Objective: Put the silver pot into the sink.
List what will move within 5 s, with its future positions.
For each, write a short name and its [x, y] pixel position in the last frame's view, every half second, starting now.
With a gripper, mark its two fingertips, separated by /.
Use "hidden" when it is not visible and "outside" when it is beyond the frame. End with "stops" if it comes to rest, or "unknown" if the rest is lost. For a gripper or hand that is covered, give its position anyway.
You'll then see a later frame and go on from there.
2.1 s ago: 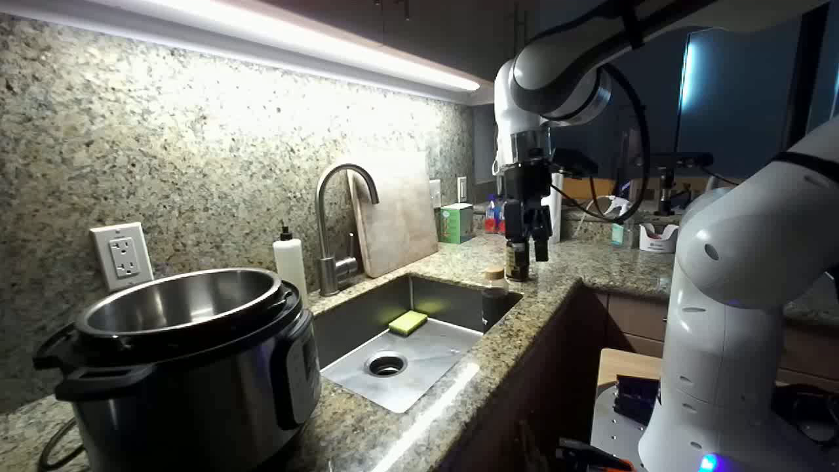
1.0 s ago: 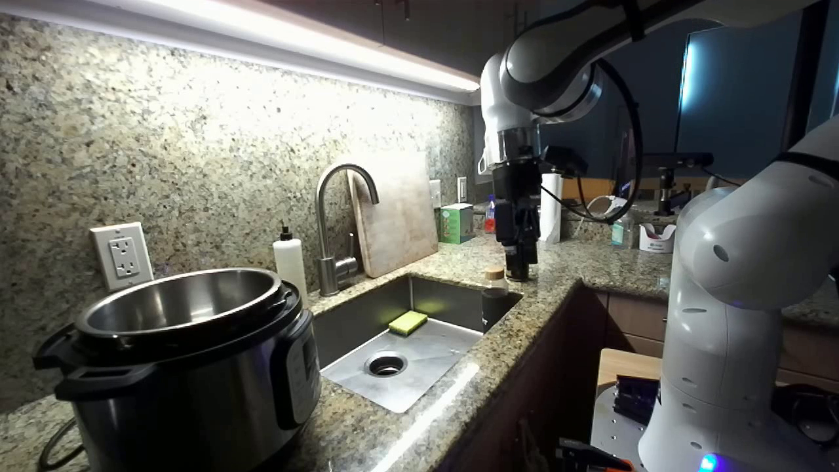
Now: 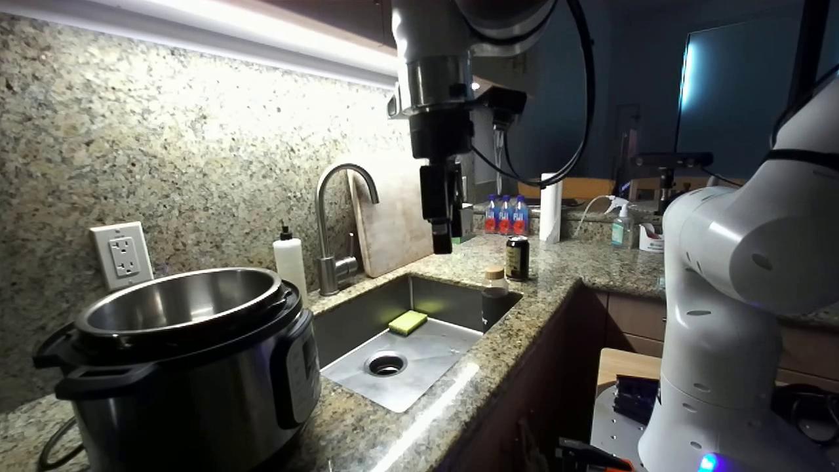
gripper: [457, 238]/[445, 254] [379, 235]/[351, 248] [296, 258]/[238, 264] [289, 276]/[227, 277] [278, 282]/[209, 271] [277, 284]/[208, 266] [273, 274]/[204, 253] [278, 269]/[212, 246] [289, 272]/[226, 250] [292, 284]/[228, 261] [290, 281]/[226, 256]

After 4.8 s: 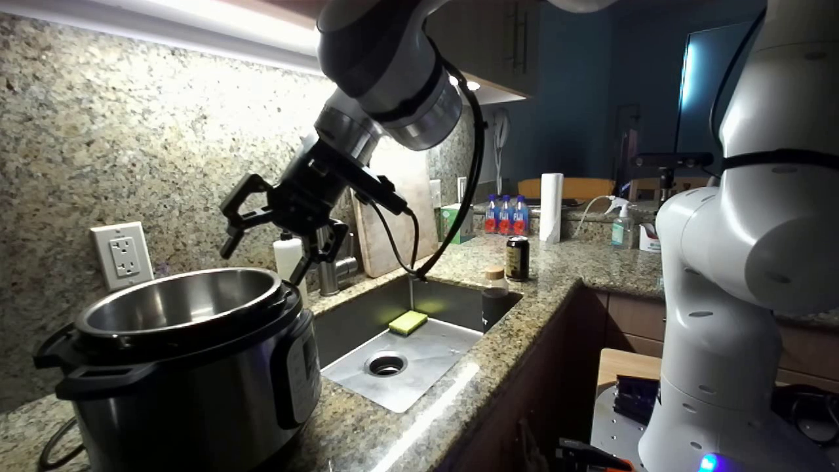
silver pot: [189, 338] [189, 338] [189, 338] [187, 337] [187, 337] [182, 337] [182, 336] [180, 328] [171, 298] [174, 279] [184, 322]
gripper: [291, 284]/[227, 260] [290, 278]/[225, 253] [287, 290]/[220, 267] [277, 286]/[208, 262] [276, 289]/[209, 265] [266, 296]/[229, 285] [252, 303]/[247, 301] [254, 299]/[246, 298] [233, 251]/[225, 248] [207, 202]/[197, 198] [203, 175]/[194, 170]

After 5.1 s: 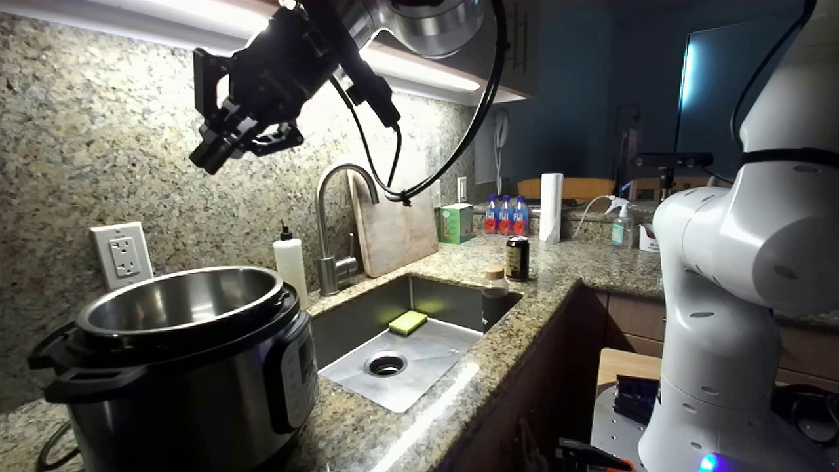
gripper: [204, 171]/[196, 166] [219, 175]/[209, 168] [274, 208]/[235, 184] [318, 241]/[263, 208] [318, 264]/[262, 232] [304, 276]/[245, 244] [277, 281]/[213, 249] [284, 280]/[223, 248] [281, 284]/[219, 253] [274, 291]/[216, 265] [267, 313]/[240, 307]

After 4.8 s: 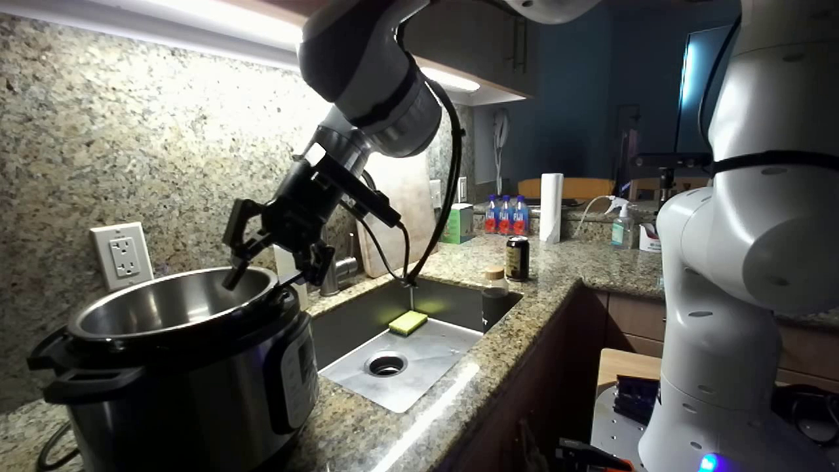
silver pot: [184, 338] [183, 335] [172, 319] [167, 302] [163, 286] [158, 269] [152, 250] [163, 241] [195, 231] [216, 225] [237, 219]
gripper: [269, 304]/[229, 290] [269, 315]/[257, 314] [255, 286]/[254, 286] [237, 259]/[236, 259] [212, 231]/[211, 231] [209, 219]/[207, 218] [205, 189]/[204, 189] [207, 178]/[206, 178] [222, 162]/[221, 161] [249, 156]/[248, 155] [271, 152]/[270, 152]

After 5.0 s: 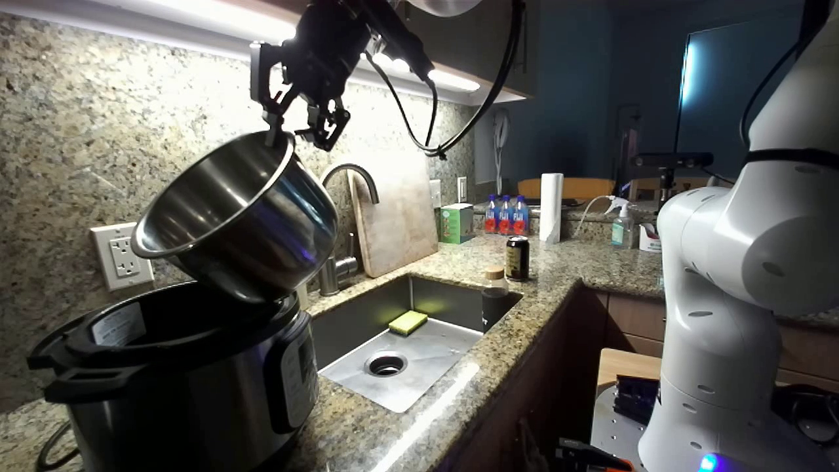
silver pot: [237, 219] [262, 219] [283, 218] [302, 219] [333, 228] [364, 236] [388, 243] [413, 249] [434, 255] [432, 260] [434, 264]
gripper: [271, 152]/[270, 152] [298, 156]/[297, 155] [324, 160]/[323, 159] [336, 162]/[335, 161] [348, 175]/[347, 174] [367, 183]/[366, 182] [393, 192]/[393, 192] [423, 201]/[422, 200] [435, 211]/[435, 210] [434, 219]/[434, 219] [435, 224]/[434, 223]

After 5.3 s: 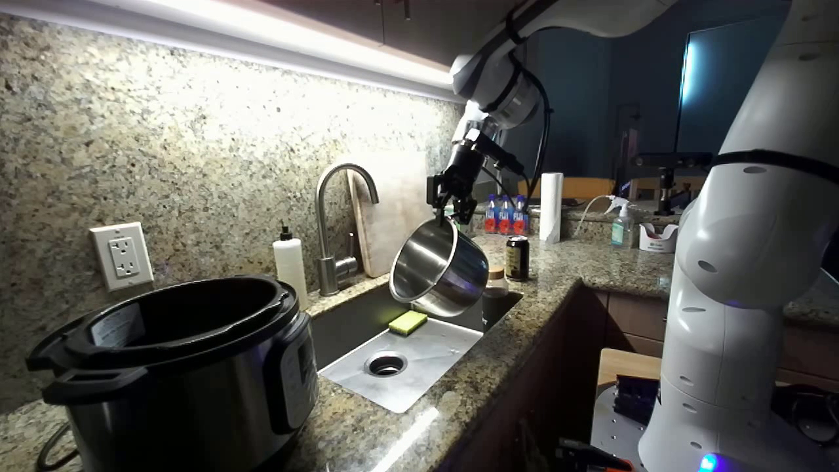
silver pot: [439, 267] [446, 273] [449, 273] [449, 273] [449, 274] [442, 281] [431, 290] [420, 300] [419, 316] [419, 333] [421, 340]
gripper: [438, 230]/[438, 229] [443, 235]/[443, 235] [447, 236]/[447, 236] [446, 234]/[446, 234] [446, 235]/[446, 235] [446, 238]/[446, 238] [434, 250]/[434, 250] [416, 264]/[416, 264] [411, 281]/[411, 281] [414, 297]/[414, 297] [415, 303]/[415, 303]

